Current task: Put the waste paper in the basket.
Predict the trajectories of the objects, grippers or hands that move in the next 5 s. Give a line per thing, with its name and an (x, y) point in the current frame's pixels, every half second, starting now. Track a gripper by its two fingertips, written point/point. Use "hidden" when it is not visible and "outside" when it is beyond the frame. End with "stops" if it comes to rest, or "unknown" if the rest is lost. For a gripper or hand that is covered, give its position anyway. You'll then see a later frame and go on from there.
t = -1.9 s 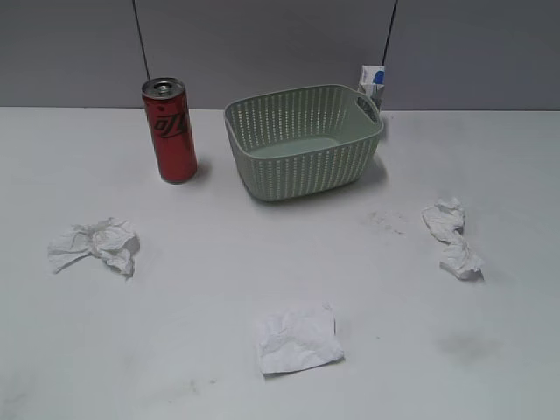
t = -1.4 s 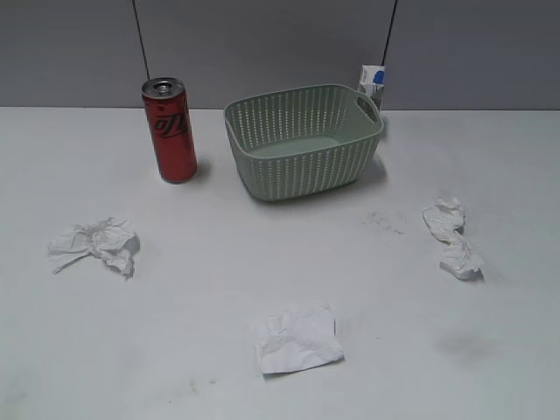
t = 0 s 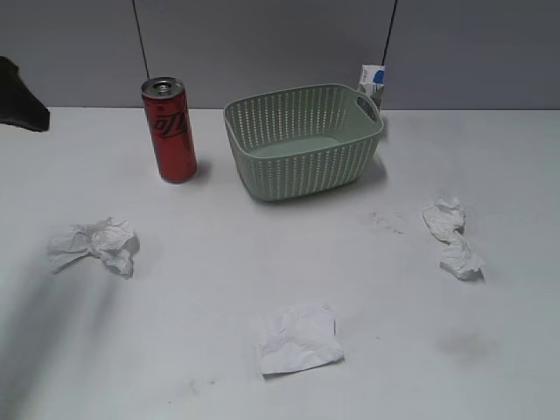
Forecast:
robot's left gripper: (4, 140)/(56, 135) (105, 223)/(147, 223) (112, 244)/(153, 244) (74, 163)/(117, 170) outside outside outside outside outside outside outside

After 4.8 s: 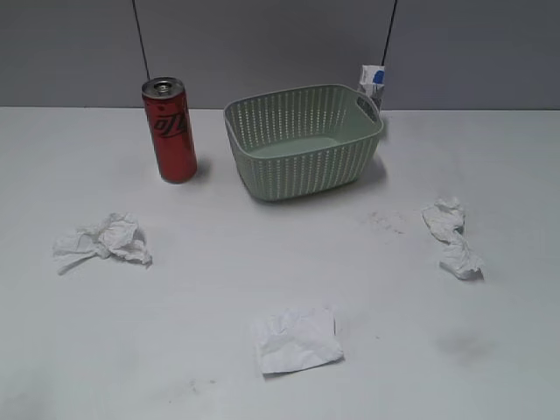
crumpled white tissue: (103, 241) (103, 241) (103, 241) (100, 245) (97, 248) (94, 251) (177, 169) (264, 84) (305, 79) (310, 139) (310, 141)
robot's left gripper: outside outside (13, 138)/(62, 160) (68, 200)/(108, 218) (84, 243)/(121, 259) (93, 254)/(96, 255) (158, 74)/(161, 77) (270, 15)/(273, 17) (288, 111)/(313, 130) (277, 80)/(314, 107) outside/(192, 8)

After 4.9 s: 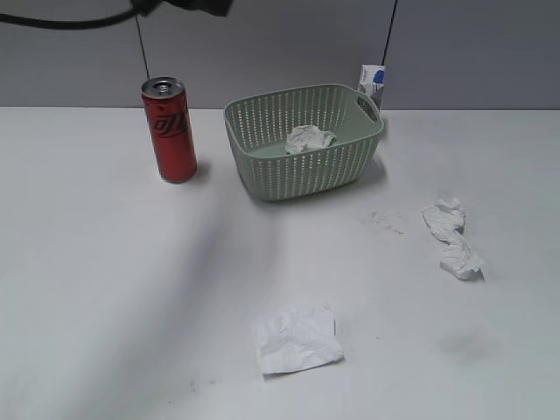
twisted white tissue: (452, 238) (452, 238) (452, 238) (452, 238) (452, 238) (452, 238) (453, 239) (453, 240) (416, 157) (360, 55) (310, 96)
robot's left gripper: outside/(225, 14) outside/(12, 32) outside outside stops
robot's right gripper: outside outside outside outside (533, 195)/outside (453, 235)/(492, 226) (437, 252)/(471, 243) (454, 259)/(458, 258) (442, 177)/(442, 176) (369, 25)/(369, 25) (310, 93)/(327, 86)

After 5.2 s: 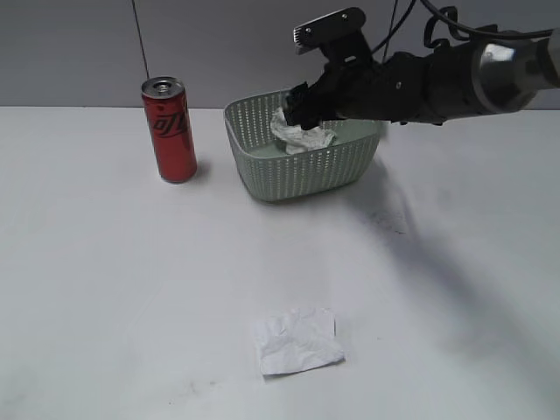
square white tissue: (297, 340) (297, 340) (297, 340) (297, 340) (296, 336) (290, 322) (279, 106) (300, 70) (285, 146) stops
robot's right gripper: (294, 105)/(330, 91) (279, 103)/(318, 90) (300, 243)/(329, 227) (265, 331)/(298, 297) (276, 365)/(307, 333) (281, 333)/(281, 333) (267, 93)/(267, 93) (300, 81)/(302, 80) (286, 126)/(322, 106) (386, 75)/(431, 62) (470, 82)/(519, 84)

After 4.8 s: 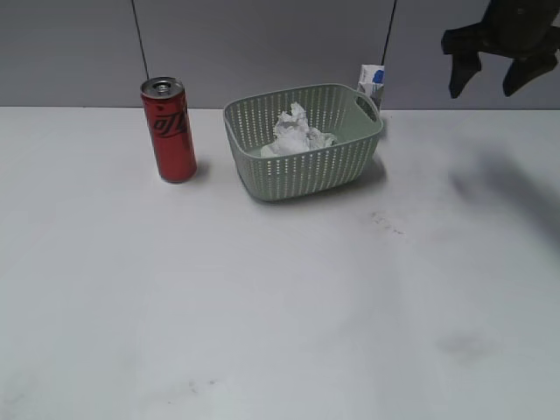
robot's right gripper: (453, 88)/(501, 90) (516, 137)/outside outside outside outside stops

